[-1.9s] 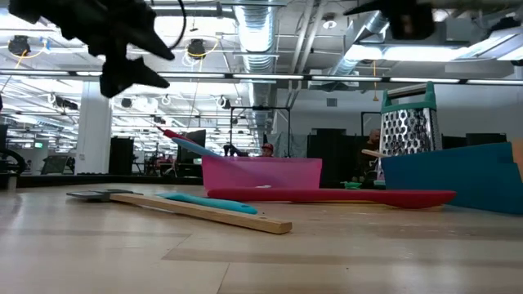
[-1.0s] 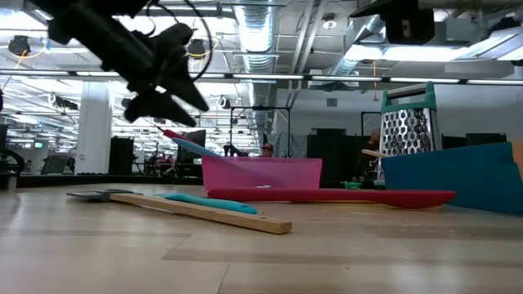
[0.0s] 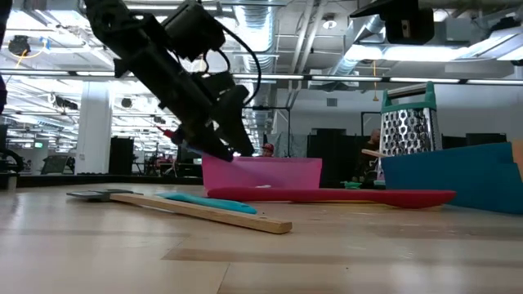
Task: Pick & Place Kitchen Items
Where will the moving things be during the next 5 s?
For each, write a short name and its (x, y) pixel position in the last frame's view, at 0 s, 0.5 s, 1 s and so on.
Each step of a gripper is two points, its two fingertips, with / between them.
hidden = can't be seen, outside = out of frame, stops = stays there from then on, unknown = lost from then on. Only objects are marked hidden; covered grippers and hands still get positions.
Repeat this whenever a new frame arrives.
thin metal utensil: (231, 191) (231, 191) (237, 191) (242, 191) (244, 191) (231, 132) hidden hidden hidden hidden hidden
robot's left gripper: (235, 157)/(254, 151) (249, 173)/(269, 172) (246, 194)/(264, 194) (243, 199)/(249, 200) (250, 195)/(250, 195) (261, 143)/(261, 143) (234, 35)/(234, 35) outside outside outside outside
robot's right gripper: outside/(352, 18) outside/(352, 19) outside/(352, 18) outside/(356, 13) outside/(356, 13) outside/(351, 8) outside outside outside outside/(263, 0) outside/(257, 2)

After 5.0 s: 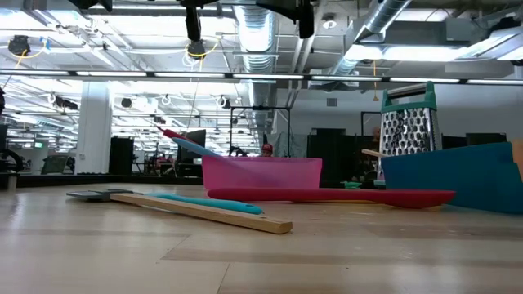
thin metal utensil: hidden hidden (219, 7) (219, 7) (219, 7) (221, 8) (232, 10) (252, 16) hidden hidden hidden
robot's right gripper: outside/(257, 3) outside outside outside outside outside outside outside (353, 5)/(354, 8) outside outside

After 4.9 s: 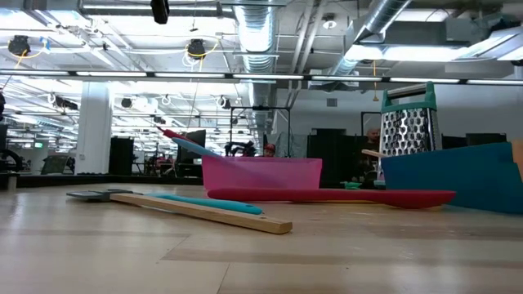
grey spatula with wooden handle: (181, 209) (181, 209) (181, 209) (181, 209) (181, 209) (181, 209) (181, 209) (185, 208) (190, 207) (188, 172) (151, 51)
robot's left gripper: outside outside outside outside outside (166, 66)/(142, 47) (163, 140)/(127, 128) (164, 204)/(127, 203) (153, 226)/(144, 227) (166, 178)/(159, 178) (193, 36)/(190, 30)

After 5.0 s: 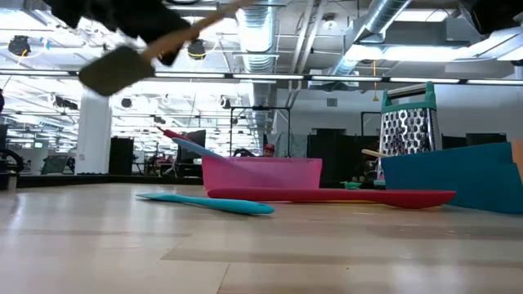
grey spatula with wooden handle: (151, 51) hidden hidden hidden hidden hidden (193, 7) (211, 20) (225, 33) (229, 39) (233, 41)
robot's left gripper: (193, 36)/(190, 30) outside outside outside outside outside outside outside (251, 11)/(251, 6) (251, 15)/(252, 10) (249, 23)/(250, 18)
robot's right gripper: outside outside outside outside outside outside outside outside/(288, 1) outside/(290, 9) outside/(285, 21) (265, 1)/(275, 26)

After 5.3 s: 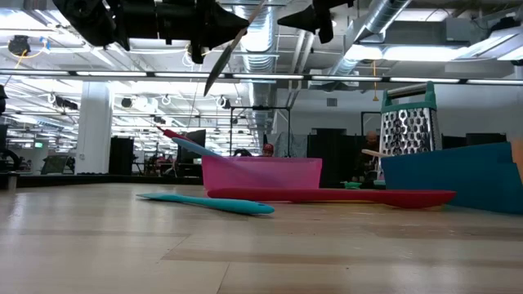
grey spatula with wooden handle: (235, 42) (236, 45) (238, 47) (248, 51) (255, 68) (300, 68) (370, 83) (440, 99) (465, 115) (461, 129) (456, 140)
robot's left gripper: (248, 25)/(249, 22) (246, 28)/(247, 25) (249, 33)/(251, 30) (261, 36)/(263, 33) (261, 37)/(262, 34) (245, 20)/(247, 13) outside outside outside outside outside
robot's right gripper: outside/(278, 22) outside/(276, 19) outside/(278, 21) (271, 14)/(281, 33) (275, 24)/(275, 25) (306, 28)/(306, 29) (372, 51)/(372, 51) (414, 88)/(414, 88) (417, 113)/(418, 114) (402, 118)/(402, 118) (401, 128)/(402, 129)

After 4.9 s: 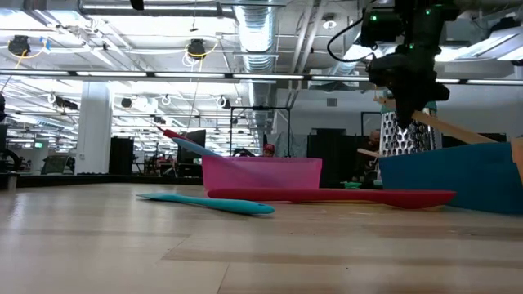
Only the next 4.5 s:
grey spatula with wooden handle: (458, 133) (449, 163) stops
teal silicone spatula: (208, 203) (208, 203) (208, 203) (208, 203) (208, 203) (208, 203) (209, 203) (208, 185) (200, 107) (191, 29)
robot's left gripper: outside outside outside (206, 37)/(186, 12) (229, 87)/(197, 71) (240, 151)/(202, 145) (240, 219)/(209, 224) (228, 226)/(226, 227) (247, 139)/(246, 138) outside
robot's right gripper: (402, 127)/(402, 127) (393, 129)/(401, 131) (352, 49)/(359, 64) (382, 11)/(388, 32) outside/(403, 16) outside/(404, 11) outside/(403, 11) stops

